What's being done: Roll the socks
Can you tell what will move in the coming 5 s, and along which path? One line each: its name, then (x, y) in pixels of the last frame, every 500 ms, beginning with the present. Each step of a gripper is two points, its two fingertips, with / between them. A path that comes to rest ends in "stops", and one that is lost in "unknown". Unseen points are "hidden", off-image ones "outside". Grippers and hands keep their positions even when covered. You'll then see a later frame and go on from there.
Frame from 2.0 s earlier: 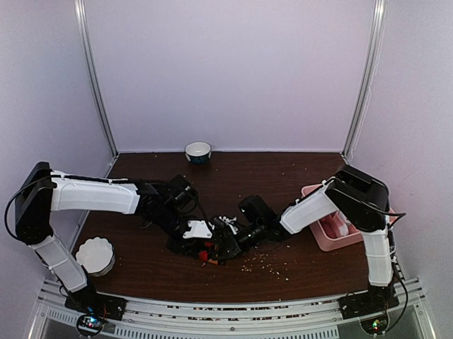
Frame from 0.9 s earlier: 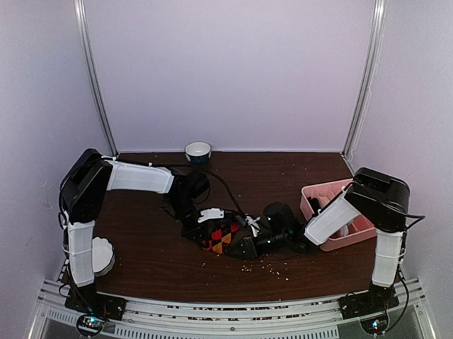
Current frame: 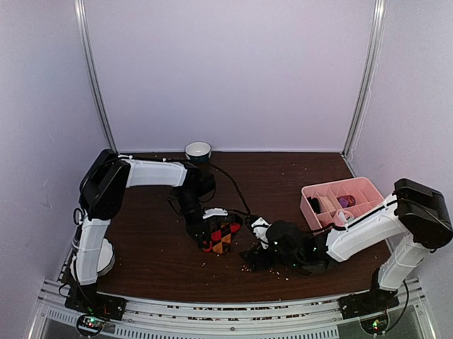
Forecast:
black, red and orange argyle socks: (222, 235) (222, 238) (222, 239) (223, 240) (224, 240) (224, 241) (224, 240) (226, 241) (223, 246) (213, 252) (214, 252)
robot's left gripper: (207, 247)/(207, 249) (207, 251)/(208, 252) (205, 253)/(206, 255) (205, 251)/(206, 256) (201, 235)/(198, 248) (219, 239)/(213, 254) (215, 243)/(209, 258) (215, 244)/(210, 253) (209, 254)/(208, 256) (205, 260)/(204, 262) (206, 262)/(206, 263)
robot's right gripper: (241, 253)/(263, 235) (227, 277)/(237, 248) (213, 260)/(217, 246) (216, 258)/(217, 255) (222, 255)/(224, 253) (223, 254)/(224, 252) (221, 253)/(222, 252) (222, 254)/(224, 251) (236, 260)/(241, 252) (242, 248)/(259, 232) (258, 222)/(280, 208)

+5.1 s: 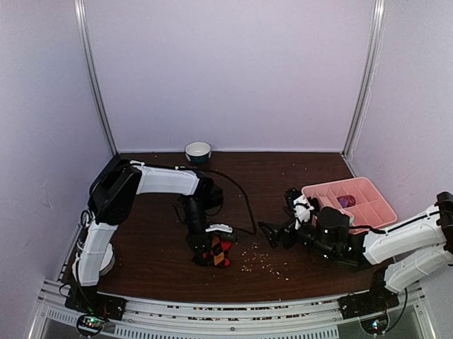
black, red and orange argyle socks: (214, 251) (219, 247) (217, 249) (216, 247) (215, 244) (215, 243) (215, 243) (216, 242) stops
robot's left gripper: (206, 262)/(206, 263) (212, 258)/(212, 258) (211, 258)/(211, 259) (209, 257)/(210, 259) (202, 231)/(200, 245) (207, 238)/(201, 255) (211, 238)/(207, 252) (206, 242)/(203, 252) (209, 242)/(209, 245) (211, 248)/(210, 250) (207, 248)/(207, 249)
robot's right gripper: (259, 224)/(282, 209) (252, 267)/(266, 244) (218, 262)/(221, 246) (218, 257)/(219, 255) (216, 252)/(217, 251) (216, 250)/(216, 249) (217, 247)/(217, 247) (217, 246)/(217, 246) (229, 246)/(234, 243) (243, 250)/(258, 236) (245, 235)/(265, 217)

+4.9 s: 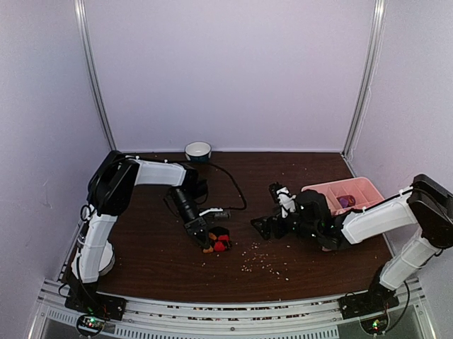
black, red and orange argyle socks: (218, 240) (218, 240) (218, 240) (217, 239) (218, 239) (218, 239) (218, 239) (221, 237) (215, 234) (218, 235) (216, 224)
robot's left gripper: (207, 248)/(207, 249) (206, 247)/(207, 248) (205, 247)/(207, 249) (194, 227)/(196, 244) (184, 210)/(189, 232) (203, 235)/(200, 255) (216, 230)/(211, 250) (215, 237)/(214, 242) (211, 233)/(211, 235) (212, 230)/(212, 231) (211, 216)/(210, 217)
robot's right gripper: (251, 223)/(271, 211) (226, 261)/(233, 240) (215, 250)/(216, 241) (215, 246)/(216, 243) (218, 245)/(219, 243) (219, 243)/(220, 243) (219, 243)/(220, 242) (219, 242)/(220, 242) (237, 245)/(246, 236) (236, 239)/(252, 220) (252, 197)/(278, 182)

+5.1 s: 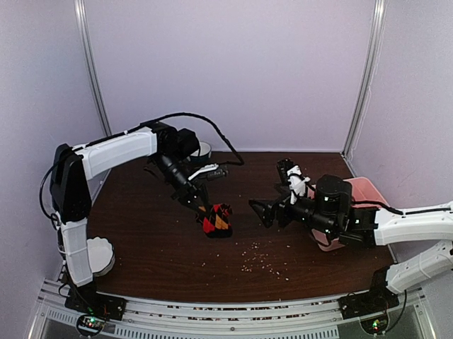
black, red and orange argyle socks: (216, 220) (214, 220) (212, 219) (214, 203) (211, 191) (209, 187) (209, 183) (204, 176) (198, 176) (202, 187) (239, 184)
robot's left gripper: (210, 214)/(209, 215) (205, 217)/(204, 218) (205, 208)/(198, 216) (199, 167)/(194, 199) (205, 162)/(204, 198) (204, 163)/(204, 198) (202, 162)/(202, 184) (200, 177)/(200, 180) (205, 196)/(204, 198) (202, 199)/(201, 201) (205, 199)/(196, 207)
robot's right gripper: (249, 203)/(273, 186) (211, 220)/(222, 203) (210, 213)/(211, 212) (216, 196)/(218, 195) (213, 181)/(214, 181) (207, 181)/(209, 182) (205, 179)/(206, 180) (204, 175)/(215, 183) (210, 181)/(227, 167) (192, 189)/(206, 171) (202, 187)/(204, 185)

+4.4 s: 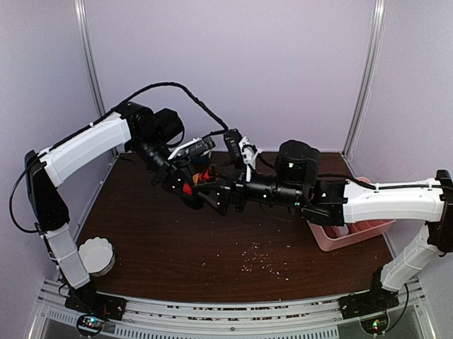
black, red and orange argyle socks: (197, 188) (234, 184) (284, 179) (317, 190) (340, 204) (357, 213) (357, 213) (357, 211) (357, 211) hidden hidden
robot's left gripper: (203, 199)/(201, 200) (202, 202)/(198, 204) (185, 191)/(187, 208) (168, 178)/(175, 192) (162, 171)/(171, 188) (159, 169)/(168, 187) (155, 165)/(165, 184) (117, 152)/(135, 164) (118, 177)/(137, 187) (105, 190)/(128, 198) (96, 179)/(121, 183)
robot's right gripper: (193, 190)/(209, 169) (201, 184)/(202, 182) (275, 175)/(278, 174) (358, 189)/(361, 189) (357, 202)/(360, 202) (353, 208)/(357, 208) (349, 201)/(368, 201) (344, 181)/(369, 185) (360, 192)/(385, 200) (355, 186)/(379, 192) (341, 178)/(366, 180)

